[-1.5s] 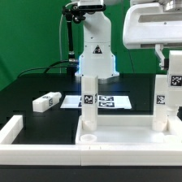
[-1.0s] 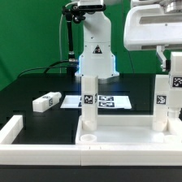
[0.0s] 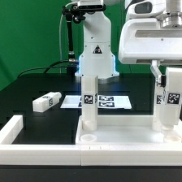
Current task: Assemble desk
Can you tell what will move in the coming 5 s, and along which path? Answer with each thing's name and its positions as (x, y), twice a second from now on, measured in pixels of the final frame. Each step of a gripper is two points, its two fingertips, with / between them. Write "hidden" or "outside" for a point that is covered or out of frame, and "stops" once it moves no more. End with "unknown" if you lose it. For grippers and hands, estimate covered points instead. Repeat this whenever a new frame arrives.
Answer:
white desk leg: (172, 100) (174, 103) (175, 107) (175, 109) stops
gripper: (167, 84)/outside (171, 89)/outside (174, 92)/outside (173, 97)/outside (172, 97)/outside (162, 97)/outside (162, 97)/outside (162, 77)/outside (152, 75)/outside (159, 72)/outside (164, 75)/outside

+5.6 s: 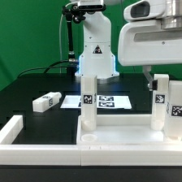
gripper: (161, 87)/outside (155, 92)/outside (164, 92)/(180, 93) (168, 92)/(176, 94) (175, 93)/(176, 96) (173, 94)/outside (164, 95)/outside (167, 100)/outside (170, 100)/outside (170, 100)/(176, 103) (168, 99)/(179, 104)

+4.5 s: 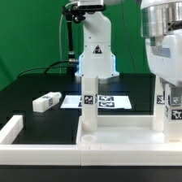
gripper: (170, 100)/(176, 103) (168, 99)/(179, 104) (160, 100)/outside (168, 97)/outside (174, 96)/outside (169, 96)/outside (169, 95)/(176, 98) (167, 93)/(178, 100) (169, 98)/outside (162, 101)/outside (166, 98)/outside

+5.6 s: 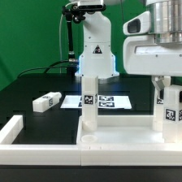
white desk top: (131, 134) (129, 133) (130, 133) (130, 134) (130, 134) (131, 134) (131, 133) (130, 133) (128, 131) (127, 131) (127, 131)
gripper: (168, 98)/outside (168, 95)/(173, 98) (168, 95)/(176, 101) (159, 97)/outside (159, 99)/outside (165, 100)/outside (167, 99)/outside (171, 98)/(177, 101) (170, 97)/(171, 101) (169, 97)/(169, 103) (149, 74)/(152, 78)

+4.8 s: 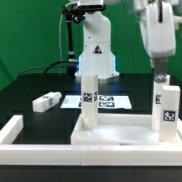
gripper: (162, 80)/(165, 85) (149, 75)/(152, 79) (133, 65)/(141, 65) (98, 51)/(116, 47) (79, 54)/(105, 48) (33, 62)/(60, 58) (26, 72)/(50, 68) (22, 82)/(45, 79) (24, 91)/(46, 89) (24, 92)/(45, 90) (26, 101)/(46, 102)

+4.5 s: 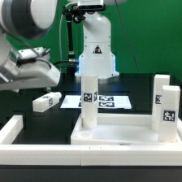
white desk leg: (46, 102) (46, 102) (46, 102) (46, 102) (47, 102) (46, 87) (40, 84) (34, 81) (36, 79) (43, 77) (55, 80)
gripper: (24, 92)/(45, 90) (26, 101)/(46, 102) (32, 102)/(50, 104) (36, 102)/(46, 104) (37, 102)/(45, 104) (36, 89)/(45, 89) (30, 87)/(39, 88) (23, 71)/(34, 71) (22, 68)/(35, 68) (41, 56)/(56, 56) (43, 58)/(57, 58)

